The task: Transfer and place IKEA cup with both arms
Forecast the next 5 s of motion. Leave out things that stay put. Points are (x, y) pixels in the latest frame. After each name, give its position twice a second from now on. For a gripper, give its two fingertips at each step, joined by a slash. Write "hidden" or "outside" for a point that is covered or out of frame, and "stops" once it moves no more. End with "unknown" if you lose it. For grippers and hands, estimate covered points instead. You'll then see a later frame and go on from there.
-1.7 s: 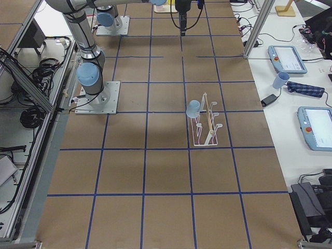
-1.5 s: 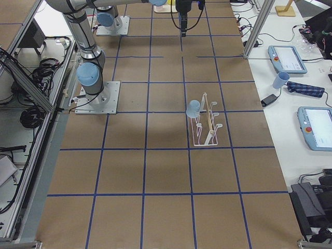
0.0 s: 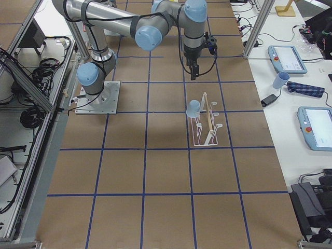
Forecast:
light blue cup: (193, 109) (193, 109) (193, 109) (193, 109) (193, 109) (193, 108) (192, 108) (192, 104) (192, 100) (184, 80) (179, 59)
robot's right gripper: (189, 66)/(193, 80) (190, 83)/(194, 97) (192, 95)/(195, 108) (193, 97)/(195, 110) (192, 99)/(195, 112) (193, 100)/(195, 113) (193, 103)/(195, 112) (194, 102)/(196, 111) (192, 93)/(194, 103) (183, 73)/(184, 83) (180, 54)/(181, 64)

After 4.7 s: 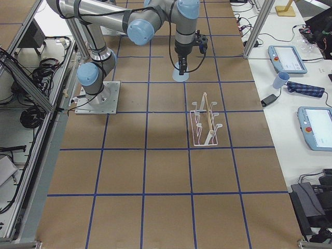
light blue cup: (181, 72) (178, 51) (176, 37) hidden hidden hidden hidden hidden hidden hidden hidden
robot's left gripper: outside outside outside (182, 2)/outside (182, 3)/outside (177, 4)/outside (173, 6)/outside (171, 4)/outside (169, 3)/outside stops
robot's right gripper: (181, 65)/(182, 75) (180, 46)/(181, 55) (175, 23)/(174, 33) (173, 3)/(168, 14) outside/(169, 3) outside stops

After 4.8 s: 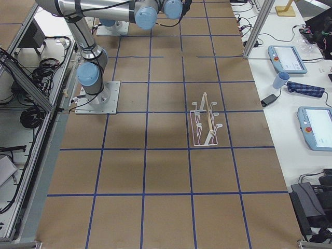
robot's left gripper: (170, 2)/outside (170, 1)/outside outside outside outside outside (168, 1)/(168, 0) (171, 10)/(171, 10) (173, 8)/(173, 8) outside outside
robot's right gripper: outside outside outside outside outside outside/(174, 3) (180, 5)/(173, 21) (178, 27)/(173, 41) (177, 37)/(174, 48) (180, 31)/(179, 42) (183, 29)/(182, 40)

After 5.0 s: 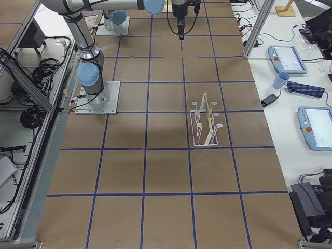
robot's left gripper: outside outside outside (175, 2)/(175, 2) (176, 1)/(174, 3) outside outside outside outside stops

